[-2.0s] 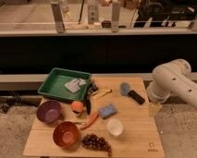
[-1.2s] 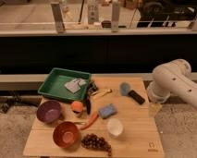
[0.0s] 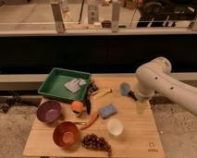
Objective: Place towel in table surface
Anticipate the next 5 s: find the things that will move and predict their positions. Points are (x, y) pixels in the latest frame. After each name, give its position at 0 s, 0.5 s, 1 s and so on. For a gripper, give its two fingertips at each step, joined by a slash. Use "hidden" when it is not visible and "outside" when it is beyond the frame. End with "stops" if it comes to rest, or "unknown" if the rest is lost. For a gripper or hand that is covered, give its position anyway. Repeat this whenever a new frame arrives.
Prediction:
robot's right gripper: (139, 111)/(133, 89) (129, 107)/(122, 87) (123, 103)/(115, 84) (115, 100)/(106, 82) (109, 98)/(100, 80) (104, 96)/(94, 78) (100, 93)/(90, 76) (97, 92)/(88, 76) (96, 89)/(89, 77) (94, 89)/(85, 74) (92, 88)/(82, 73)

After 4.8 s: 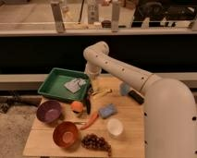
robot's right gripper: (94, 88)/(84, 73) (90, 88)/(80, 74) (87, 88)/(77, 74) (84, 88)/(74, 75) (83, 88)/(72, 75) (81, 88)/(70, 76) (81, 88)/(70, 76) (80, 88)/(69, 76) (76, 88)/(65, 76) (75, 89)/(65, 76) (76, 90)/(67, 77)

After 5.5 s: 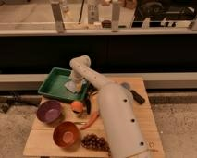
light grey towel: (74, 85) (75, 84) (75, 83) (75, 81) (74, 77) (74, 73) (74, 71) (77, 71) (86, 73) (98, 76) (108, 84)
robot's right gripper: (77, 90)/(69, 78) (75, 86)/(73, 82) (74, 85)/(73, 84) (73, 81)/(72, 80) (70, 74)/(67, 71) (68, 69)/(67, 68) (70, 67)/(67, 64) (73, 67)/(68, 61) (80, 68)/(76, 62) (95, 70)/(93, 64) (108, 76)/(107, 71)

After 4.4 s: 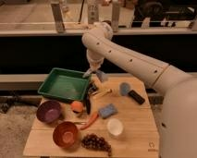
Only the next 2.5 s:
light grey towel: (96, 75) (106, 83) (116, 90) (123, 97) (123, 101) (124, 105)
robot's right gripper: (92, 70)/(89, 64) (106, 74)/(105, 69) (114, 85)/(114, 81) (122, 92)/(122, 88) (122, 99)/(122, 93) (121, 105)/(123, 91)

